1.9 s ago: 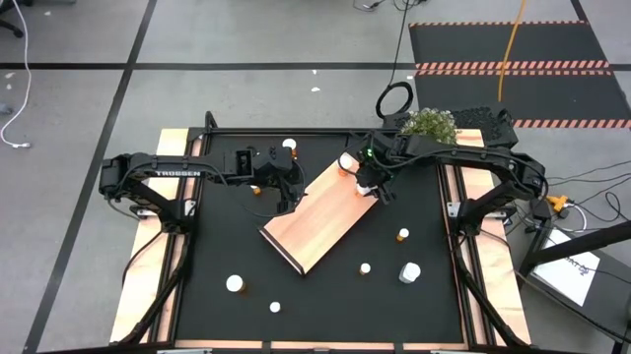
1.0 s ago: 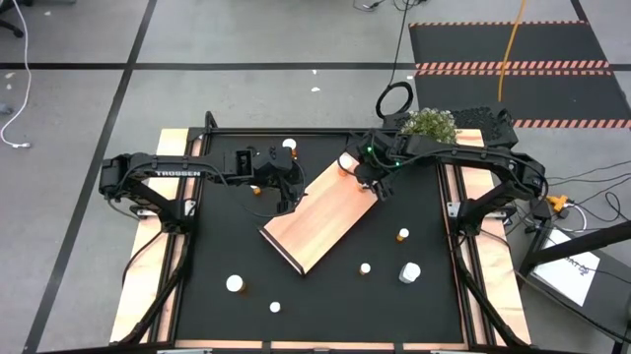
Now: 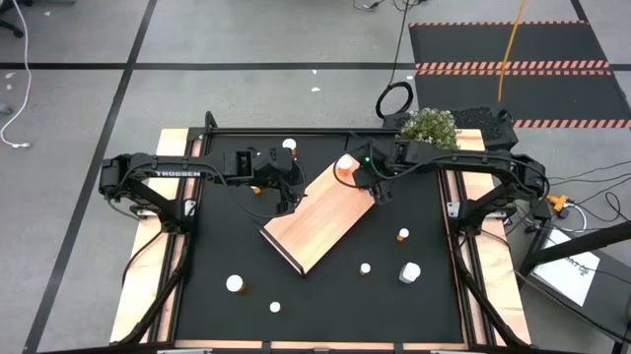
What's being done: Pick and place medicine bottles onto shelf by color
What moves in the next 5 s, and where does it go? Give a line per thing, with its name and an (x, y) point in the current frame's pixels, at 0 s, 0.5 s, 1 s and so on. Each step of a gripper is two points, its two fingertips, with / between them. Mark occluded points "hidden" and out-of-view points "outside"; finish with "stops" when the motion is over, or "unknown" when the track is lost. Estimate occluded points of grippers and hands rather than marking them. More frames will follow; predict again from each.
small orange pill bottle: (402, 235) hidden hidden hidden hidden hidden hidden hidden hidden (346, 188) (334, 171)
left gripper: (307, 196)/(306, 176) (309, 201)/(307, 181) (310, 208)/(310, 188) (310, 212)/(310, 191) (310, 214)/(310, 194) (310, 214)/(310, 194) (309, 214)/(309, 194) (305, 212)/(305, 191) (299, 208)/(300, 188) (293, 205)/(295, 184) (277, 197)/(279, 176)
right gripper: (370, 192)/(358, 174) (382, 222)/(375, 203) (392, 246)/(386, 226) (396, 246)/(390, 226) (400, 246)/(394, 227) (403, 244)/(398, 228) (403, 241)/(399, 230) (390, 229)/(387, 220) (369, 210)/(367, 201) (347, 192)/(346, 182) (335, 175)/(334, 165)

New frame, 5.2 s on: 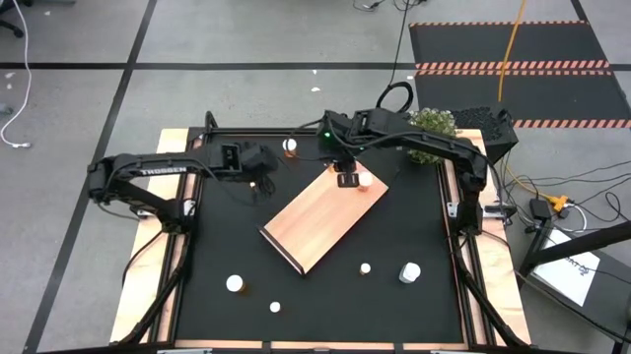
small orange pill bottle: (330, 164) hidden hidden hidden hidden (329, 178) stops
left gripper: (269, 193)/(271, 172) (257, 192)/(260, 172) (257, 194)/(260, 174) stops
right gripper: (331, 169)/(330, 159) (324, 175)/(324, 165) (324, 175)/(324, 165) (326, 178)/(326, 167) (327, 182)/(327, 170) (333, 197)/(332, 183) (344, 230)/(341, 213) (355, 257)/(350, 239) (362, 269)/(355, 251) (364, 273)/(356, 256) (365, 275)/(358, 260)

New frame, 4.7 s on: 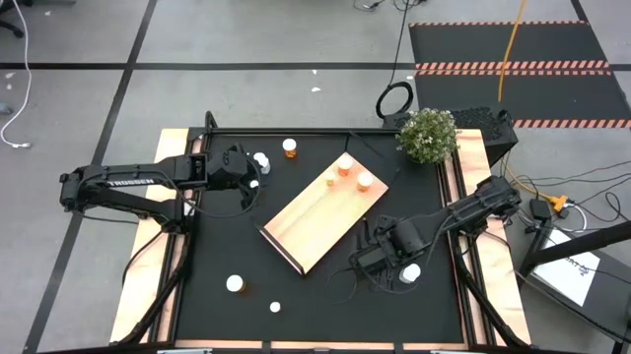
small orange pill bottle: hidden hidden hidden hidden hidden hidden (356, 231) (357, 200) (350, 195) (345, 196) hidden
right gripper: (364, 275)/(356, 259) (365, 274)/(359, 262) (365, 273)/(360, 263) (364, 272)/(359, 263) (363, 271)/(358, 262) (359, 262)/(356, 253) (355, 235)/(356, 226) (356, 204)/(359, 195) (349, 200)/(352, 190) (344, 201)/(347, 192) (343, 203)/(347, 194)

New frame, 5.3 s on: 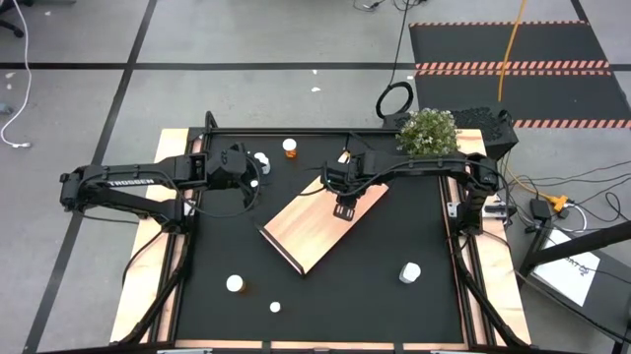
left gripper: (255, 197)/(257, 177) (255, 197)/(257, 177) (255, 197)/(257, 177) (255, 197)/(257, 177) (256, 190)/(261, 171) (258, 178)/(268, 161) (262, 171)/(275, 156) (262, 168)/(277, 154) (259, 169)/(275, 157) (256, 169)/(272, 158) (256, 169)/(269, 159)
right gripper: (343, 203)/(347, 194) (343, 203)/(347, 194) (343, 203)/(347, 192) (342, 203)/(347, 188) (347, 208)/(353, 192) (358, 218)/(362, 201) (371, 213)/(375, 195) (384, 201)/(389, 183) (381, 193)/(387, 175) stops

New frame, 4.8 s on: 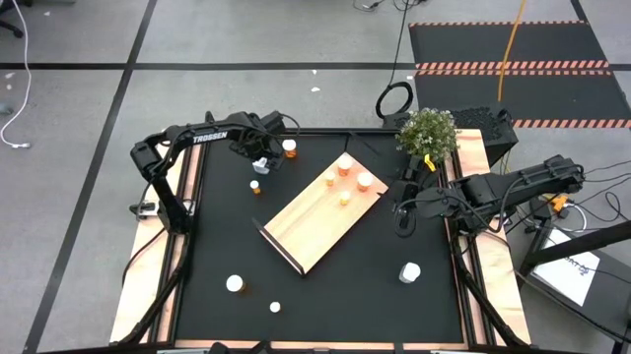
white medicine bottle: (261, 163) (263, 165) (265, 160) (274, 160) (288, 172) (301, 183) (307, 186) hidden hidden hidden hidden
left gripper: (255, 168)/(269, 158) (257, 170)/(270, 160) (259, 166)/(272, 156) (268, 166)/(281, 156) (282, 177)/(295, 167) (295, 188)/(308, 178) (303, 193)/(316, 183) (309, 197)/(320, 186) stops

